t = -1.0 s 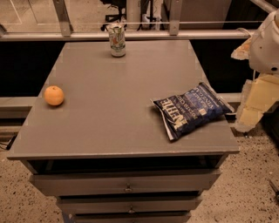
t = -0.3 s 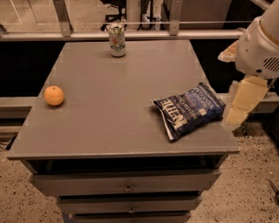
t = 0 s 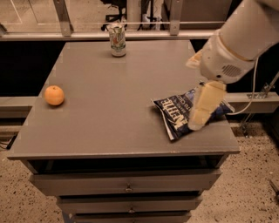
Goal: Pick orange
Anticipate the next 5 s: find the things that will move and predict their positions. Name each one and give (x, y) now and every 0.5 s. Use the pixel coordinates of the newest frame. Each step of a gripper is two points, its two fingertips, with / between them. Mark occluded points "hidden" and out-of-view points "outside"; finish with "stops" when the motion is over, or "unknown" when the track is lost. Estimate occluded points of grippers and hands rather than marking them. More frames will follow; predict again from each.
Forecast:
orange: (54, 95) (54, 95) (54, 95) (54, 95) (54, 95) (54, 95) (54, 95) (54, 95) (54, 95) (54, 93) (58, 87)
robot gripper: (194, 126)/(187, 64) (160, 124)/(156, 66) (156, 122)/(152, 65) (130, 116)/(128, 62) (104, 110)/(103, 60) (83, 107)/(86, 61) (66, 108)/(70, 64) (56, 111)/(61, 68) (51, 112)/(56, 74) (49, 102)/(51, 83) (52, 96)/(56, 78)

